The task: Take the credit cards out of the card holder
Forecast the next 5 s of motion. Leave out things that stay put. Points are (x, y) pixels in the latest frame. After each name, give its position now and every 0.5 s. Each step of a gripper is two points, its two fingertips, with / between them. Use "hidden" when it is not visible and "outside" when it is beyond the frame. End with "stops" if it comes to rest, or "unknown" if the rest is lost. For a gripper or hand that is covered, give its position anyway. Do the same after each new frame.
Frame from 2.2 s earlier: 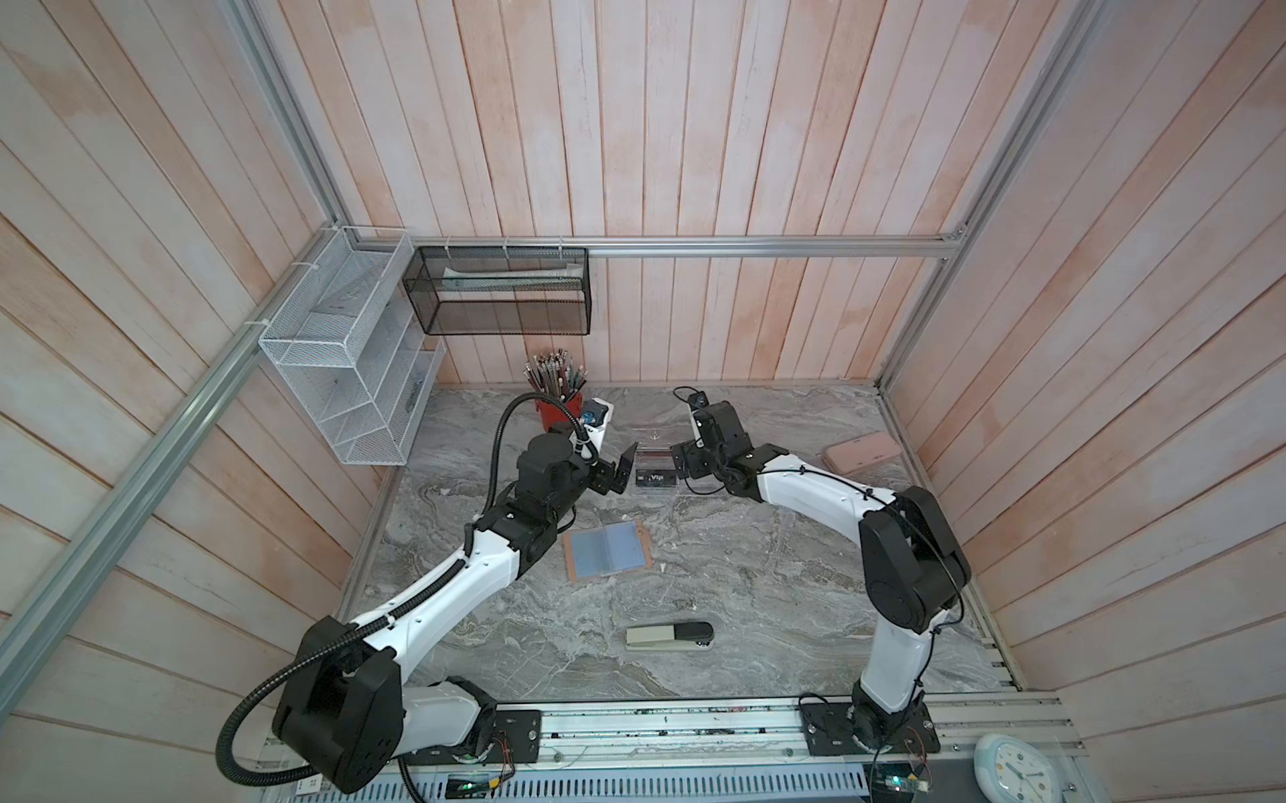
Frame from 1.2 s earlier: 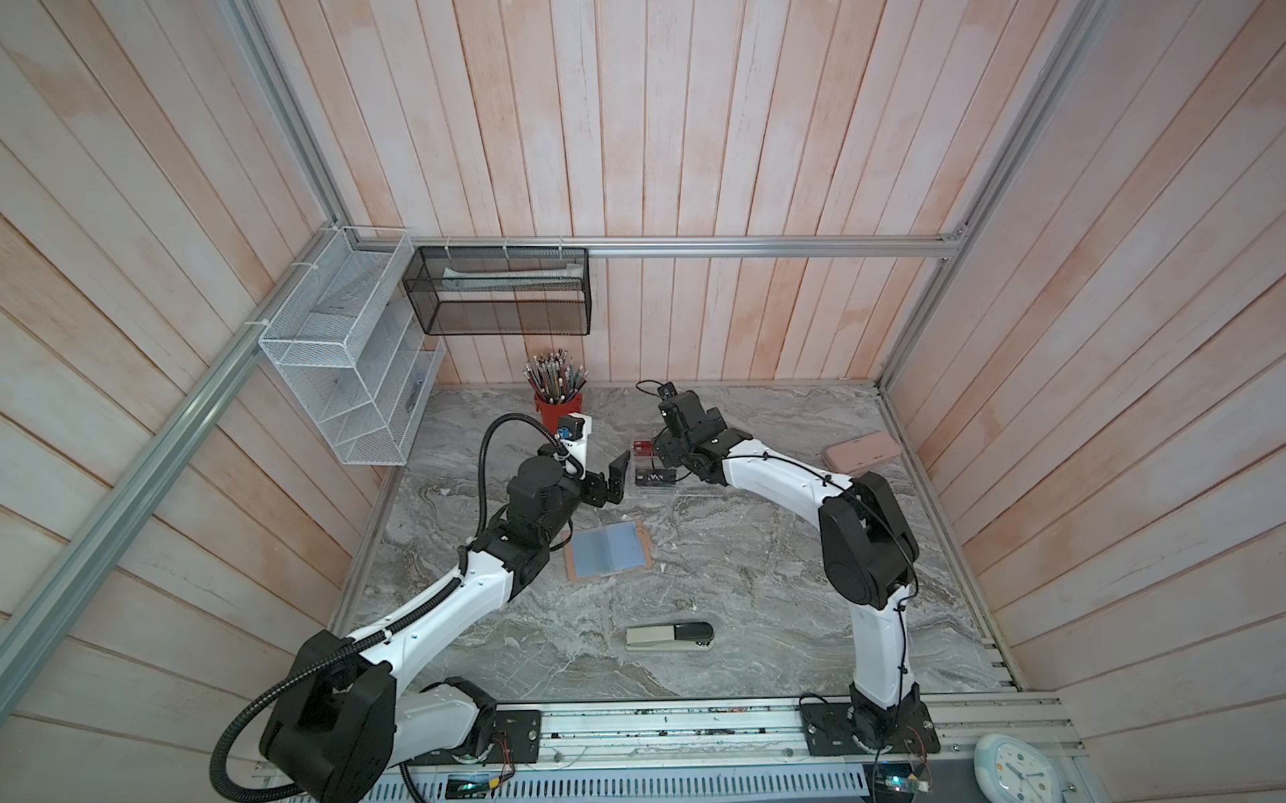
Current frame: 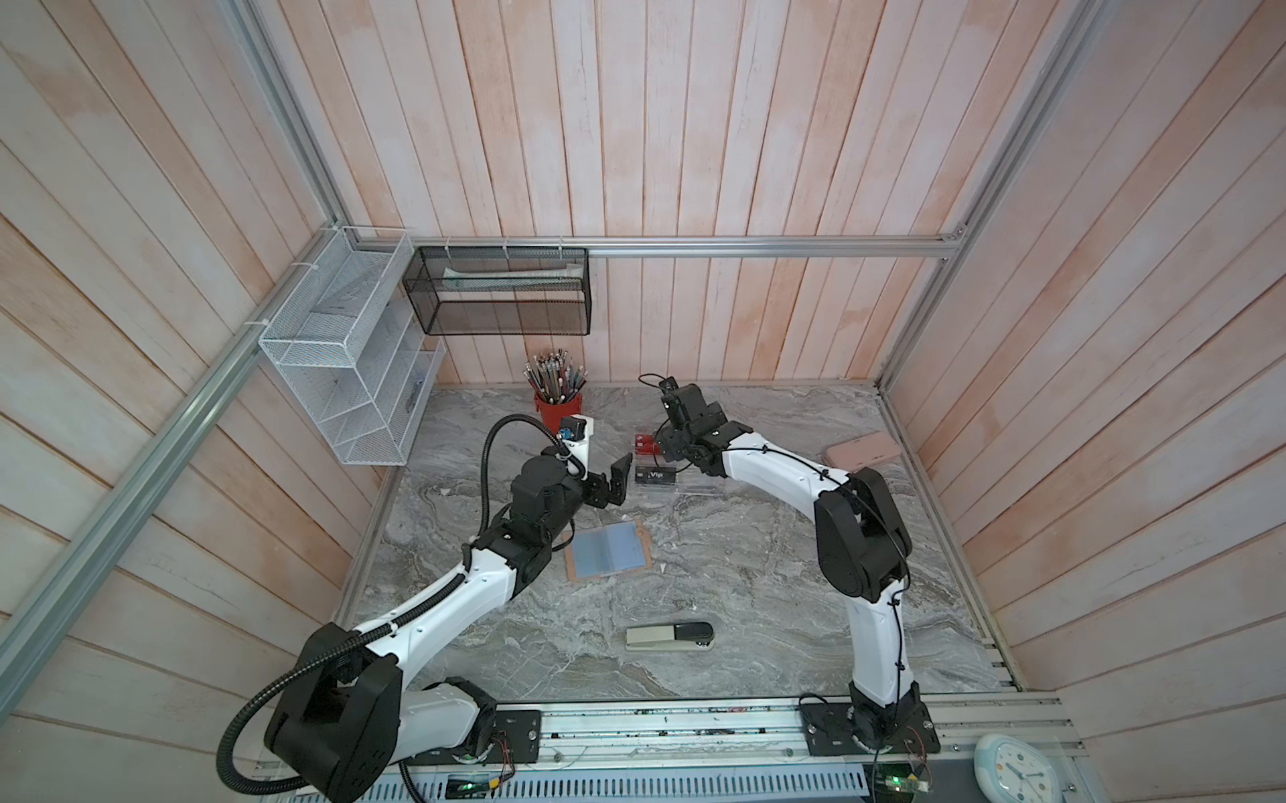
robot's left gripper: (582, 443)/(630, 456) (583, 444)/(631, 456) (580, 447)/(628, 459) (561, 469)/(603, 459) (565, 530)/(595, 509) (573, 551)/(599, 522) stops
robot's right gripper: (667, 436)/(707, 416) (666, 430)/(707, 410) (667, 430)/(709, 411) (654, 482)/(699, 462) (617, 539)/(658, 520) (607, 552)/(646, 535) (600, 561)/(637, 544) stops

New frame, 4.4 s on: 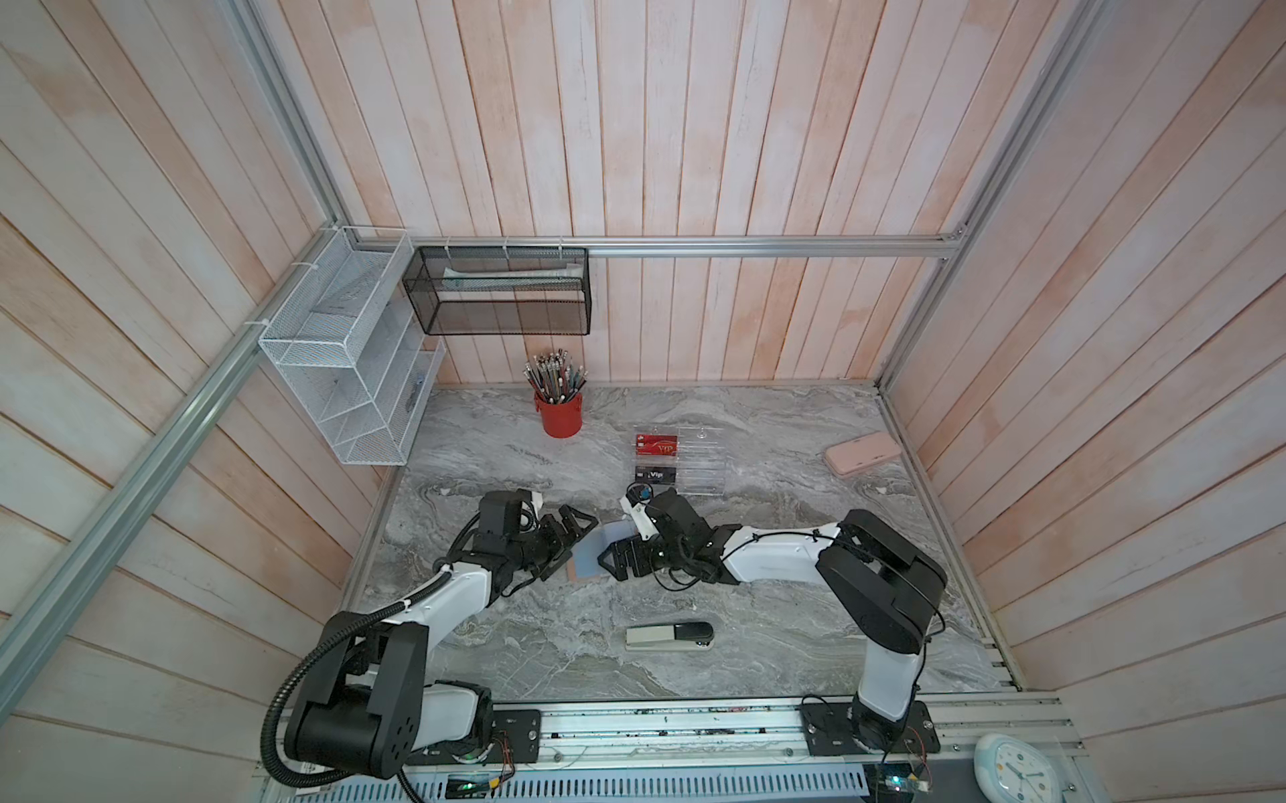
robot's left gripper: (571, 552)/(596, 522) (569, 551)/(596, 523) (570, 555)/(597, 527) (572, 552)/(599, 524) (574, 549)/(601, 521) (577, 544)/(604, 516) (579, 545)/(606, 517) (582, 542)/(608, 515) (584, 540)/(611, 513) stops

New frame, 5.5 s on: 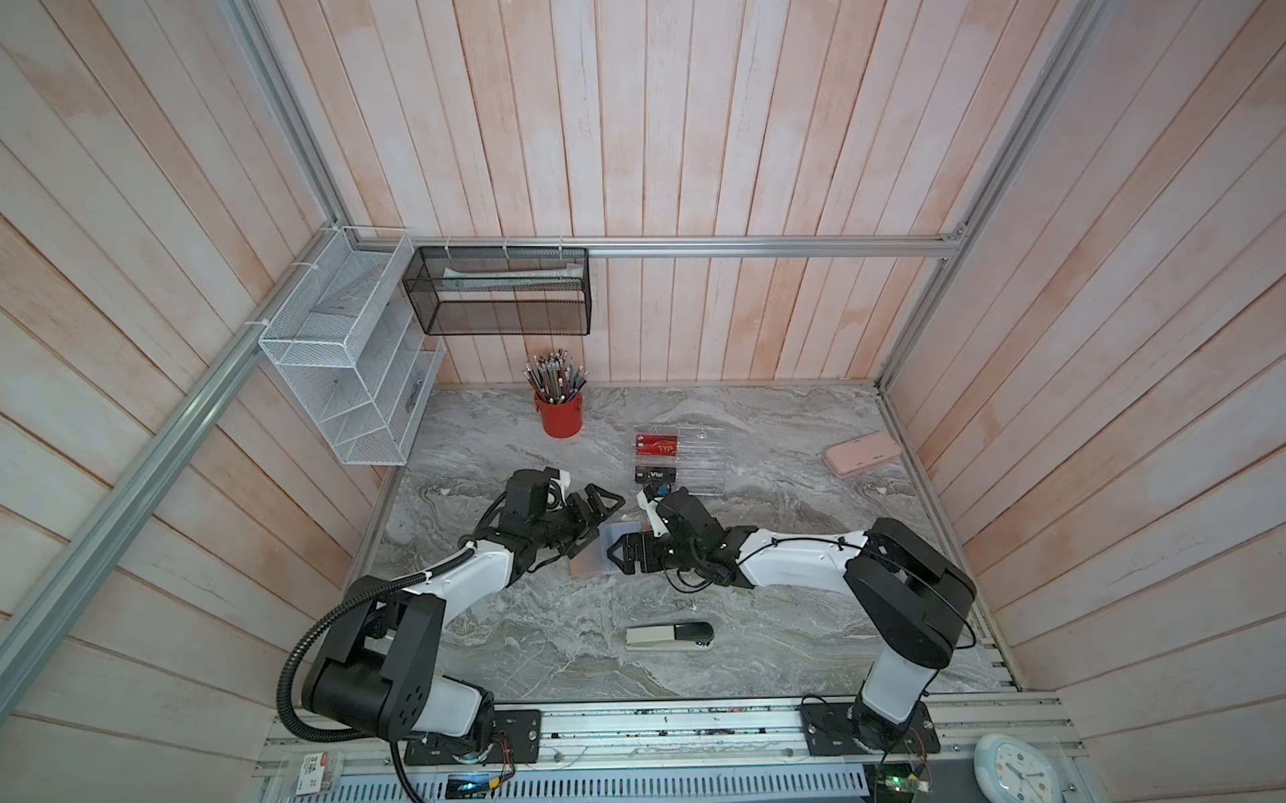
robot's left gripper: (600, 530)/(624, 501) (605, 528)/(628, 499) (607, 528)/(630, 499) (607, 528)/(630, 499) (598, 532)/(620, 502) (597, 541)/(620, 510) (597, 543)/(619, 512) (599, 548)/(620, 517) (602, 550)/(621, 523) (606, 546)/(620, 528) (607, 549)/(617, 537)
robot's right gripper: (609, 553)/(645, 548) (608, 548)/(639, 546) (611, 551)/(628, 549) (616, 548)/(624, 547) (625, 549)/(634, 549) stops

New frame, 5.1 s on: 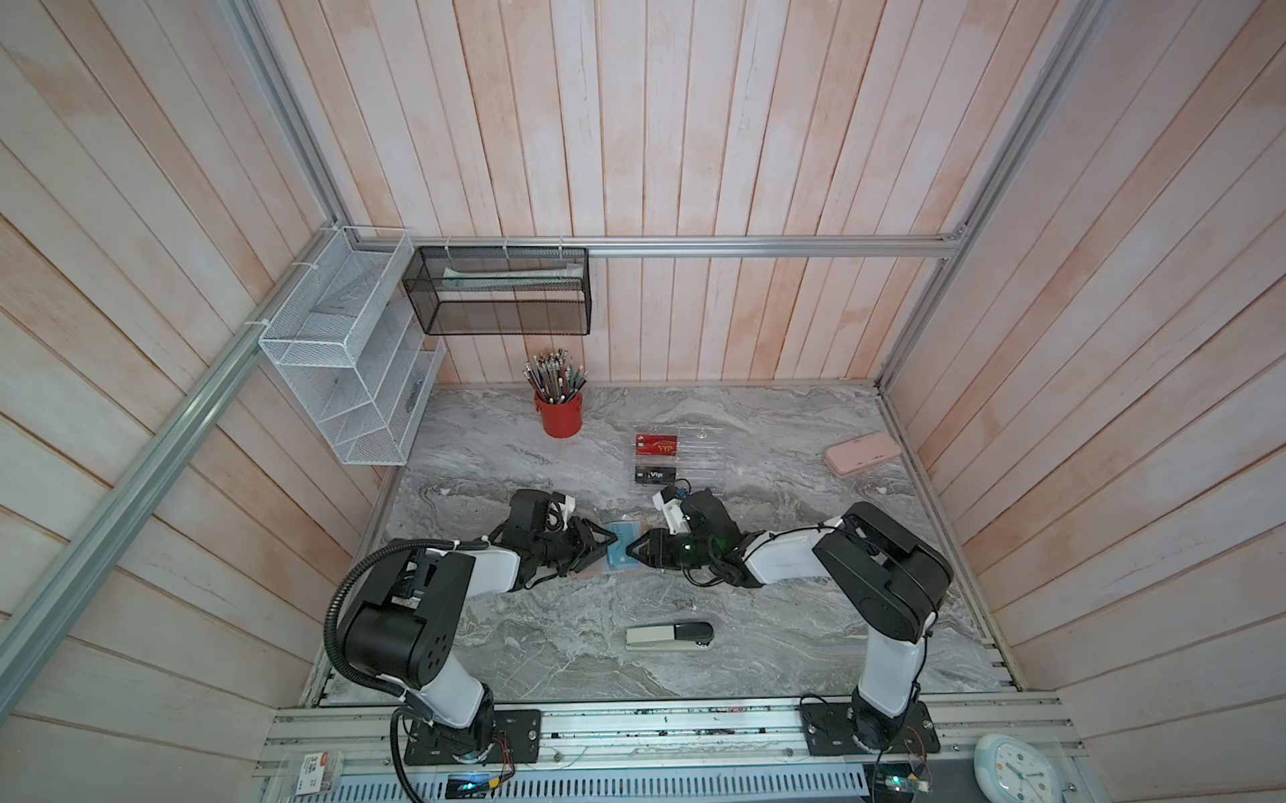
robot's left gripper: (607, 549)/(616, 538) (609, 551)/(613, 545) (610, 552)/(611, 550) (611, 550)/(611, 550) (611, 551)/(612, 550) (611, 551)/(612, 551) (610, 551)/(611, 550) (608, 551)/(608, 550) (603, 552)/(604, 551) (594, 548)/(595, 547) (586, 549)/(586, 548)

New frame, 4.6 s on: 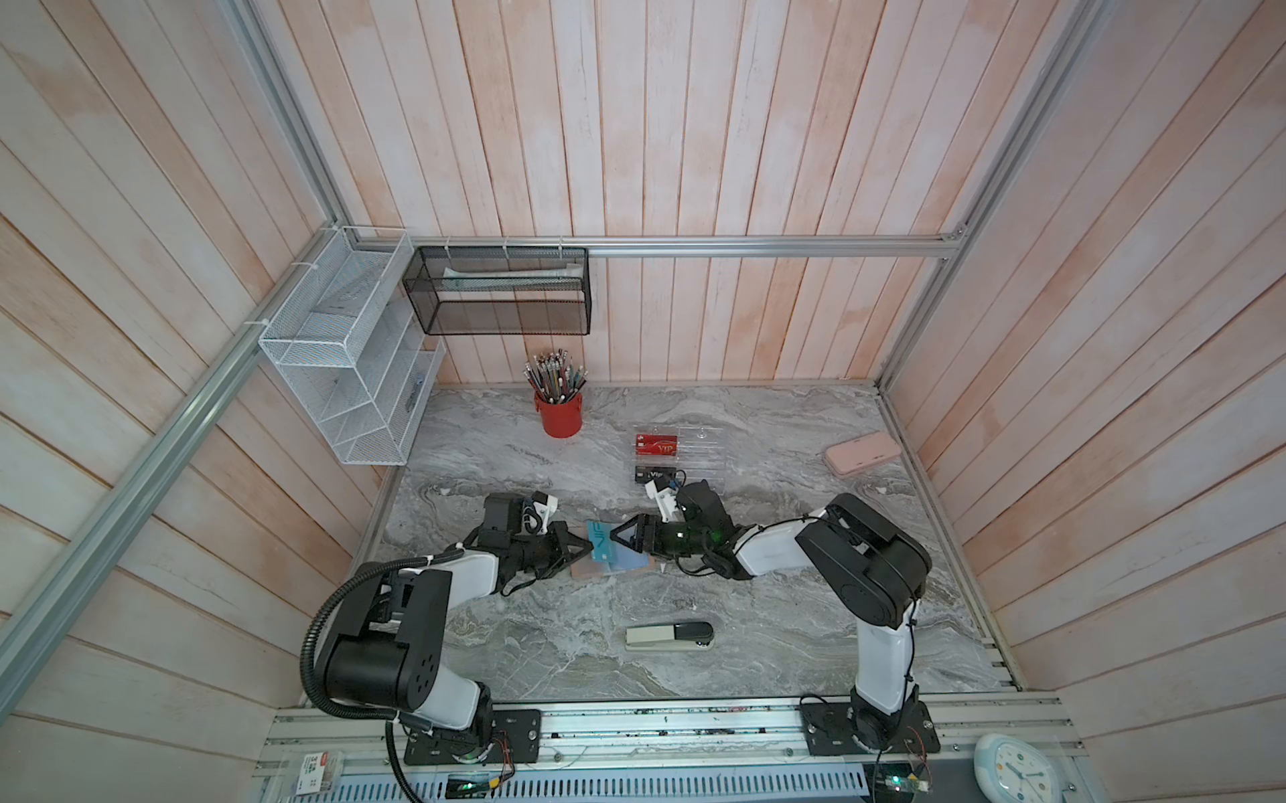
teal credit card: (601, 542) (595, 540) (587, 530) (589, 505) (593, 480) (609, 451) (647, 436) hidden hidden hidden hidden
robot's left gripper: (592, 547)/(593, 547) (584, 547)/(585, 547) (578, 534)/(578, 534) (576, 518)/(577, 518) (586, 484)/(587, 484) (599, 453)/(600, 453) (639, 444)/(640, 444) (642, 438)/(642, 439) (645, 446)/(645, 447) (649, 452)/(649, 453) (648, 457)/(648, 458)
robot's right gripper: (612, 536)/(630, 542) (613, 536)/(632, 542) (616, 538)/(637, 543) (620, 525)/(647, 528) (665, 491)/(694, 497) (709, 479)/(743, 489) (727, 475)/(762, 488) (725, 481)/(759, 494) stops

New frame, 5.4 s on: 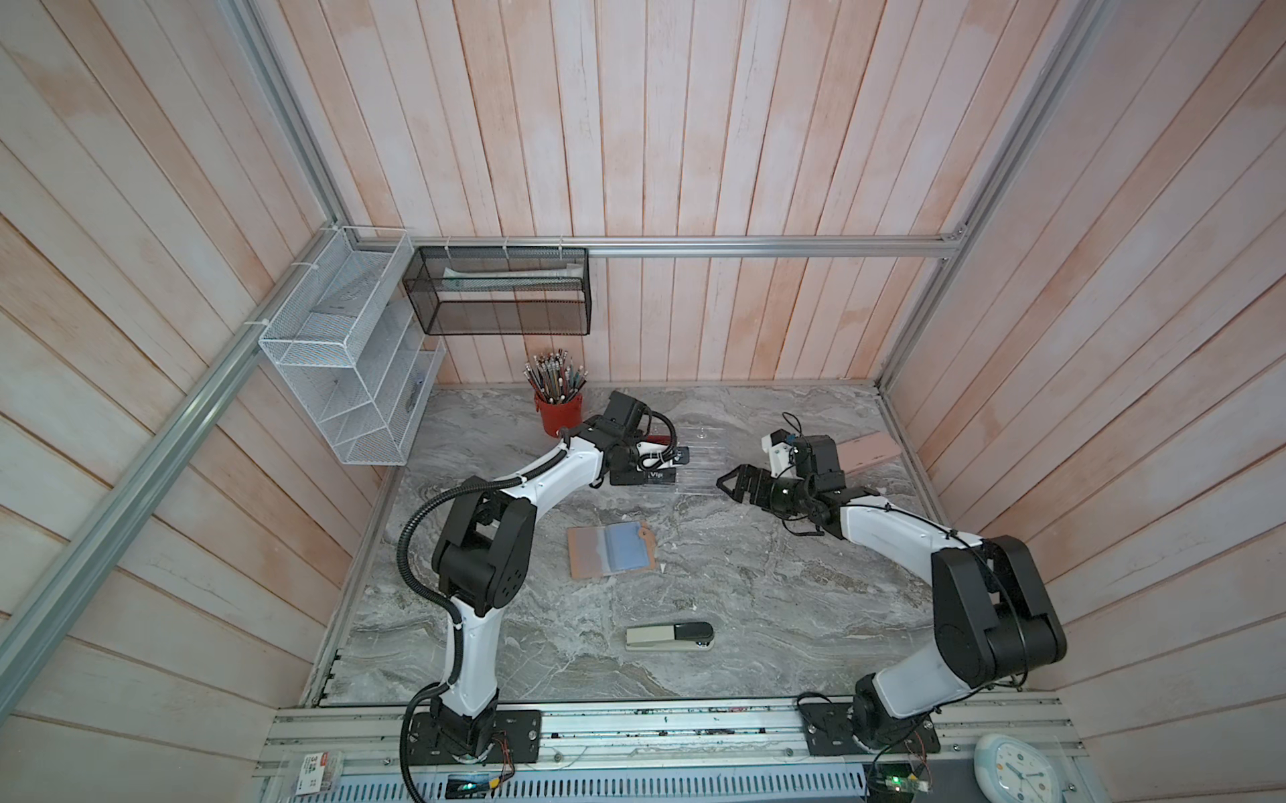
robot's left gripper: (644, 462)/(644, 463) (648, 462)/(648, 463) (650, 464)/(650, 465) (649, 462)/(649, 463) (650, 458)/(650, 459) (651, 448)/(650, 457) (637, 392)/(651, 440) (594, 404)/(639, 438) (572, 440)/(619, 456) stops
robot's right gripper: (719, 482)/(750, 494) (719, 486)/(750, 499) (719, 489)/(749, 502) (718, 488)/(748, 500) (718, 487)/(748, 501) (718, 489)/(747, 503) (715, 484)/(749, 494) (681, 463)/(724, 456) (663, 465)/(706, 450) stops

